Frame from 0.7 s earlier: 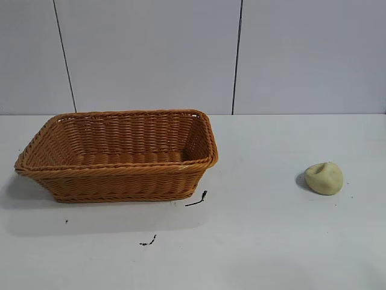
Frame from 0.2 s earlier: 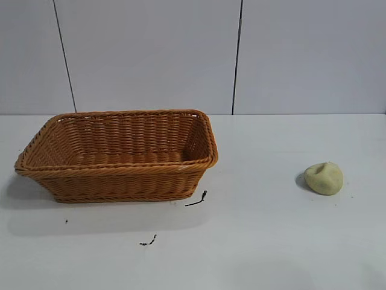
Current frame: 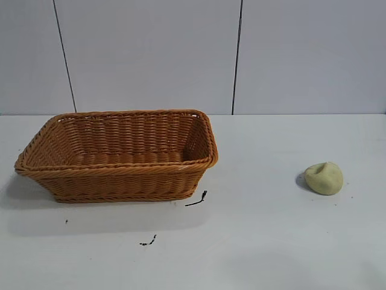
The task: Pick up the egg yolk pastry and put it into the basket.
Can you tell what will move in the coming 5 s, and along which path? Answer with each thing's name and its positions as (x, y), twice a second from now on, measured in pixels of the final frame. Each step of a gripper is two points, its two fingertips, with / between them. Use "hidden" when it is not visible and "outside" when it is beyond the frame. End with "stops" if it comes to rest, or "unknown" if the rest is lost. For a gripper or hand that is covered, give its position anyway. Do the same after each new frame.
pale yellow egg yolk pastry: (324, 178) (324, 178) (324, 178) (324, 178) (324, 178) (324, 178) (324, 178) (327, 153) (324, 91) (266, 48) (179, 73)
robot's right gripper: outside outside (378, 96)/outside (314, 107)/(349, 104) (306, 139)/(338, 135) (299, 169)/(330, 165) (306, 175)/(321, 173) (313, 169)/(318, 168) (320, 81)/(325, 81) (253, 37)/(258, 37) (149, 69)/(154, 68)

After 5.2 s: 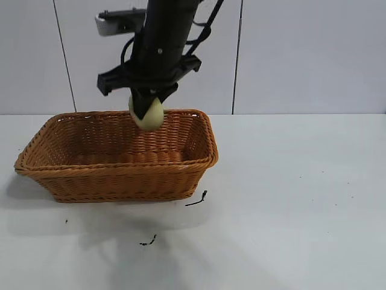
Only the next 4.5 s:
pale yellow egg yolk pastry: (147, 112) (141, 150) (140, 155) stops
robot's right gripper: (134, 110)/(139, 109) (124, 133)/(141, 128) (126, 93)/(158, 85) (227, 60)/(255, 57) (313, 65)/(344, 65) (324, 48)/(357, 48) outside outside stops

